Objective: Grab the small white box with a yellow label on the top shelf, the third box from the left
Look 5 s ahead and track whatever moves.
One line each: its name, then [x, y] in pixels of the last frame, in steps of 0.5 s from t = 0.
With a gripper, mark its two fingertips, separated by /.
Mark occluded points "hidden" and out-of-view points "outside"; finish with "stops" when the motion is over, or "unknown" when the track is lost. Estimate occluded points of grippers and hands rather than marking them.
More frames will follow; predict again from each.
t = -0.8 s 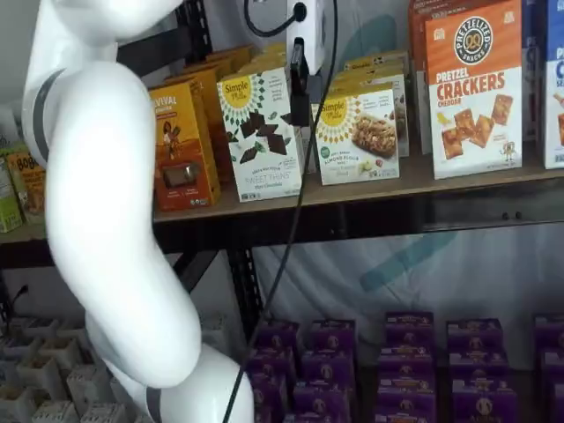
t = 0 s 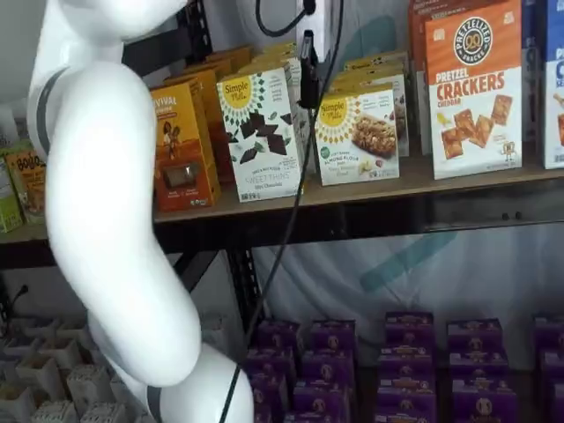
gripper: [311, 105]/[321, 76] [329, 103]/[337, 74] [340, 108]/[347, 82] [346, 118]/[352, 96] [347, 127]/[353, 107] [346, 132]/[352, 110] [347, 133]/[352, 114] [348, 129]/[352, 113] [349, 128]/[352, 116] [346, 129]/[349, 119] [346, 129]/[348, 120]

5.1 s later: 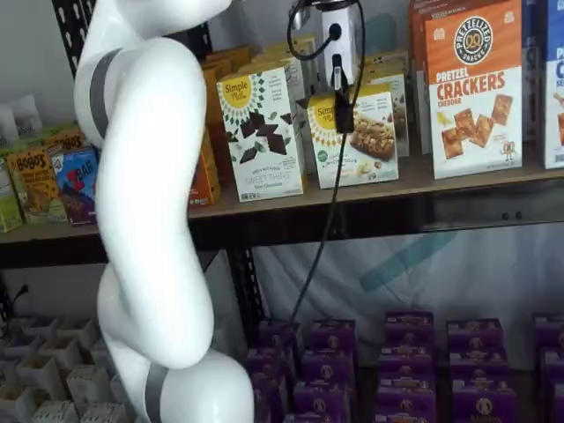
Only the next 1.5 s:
small white and yellow snack bar box: [353, 137] [352, 138] [345, 146] [337, 154]
gripper: [346, 128]/[348, 120] [344, 129]/[347, 121] [337, 131]/[340, 123] [328, 141]/[331, 133]

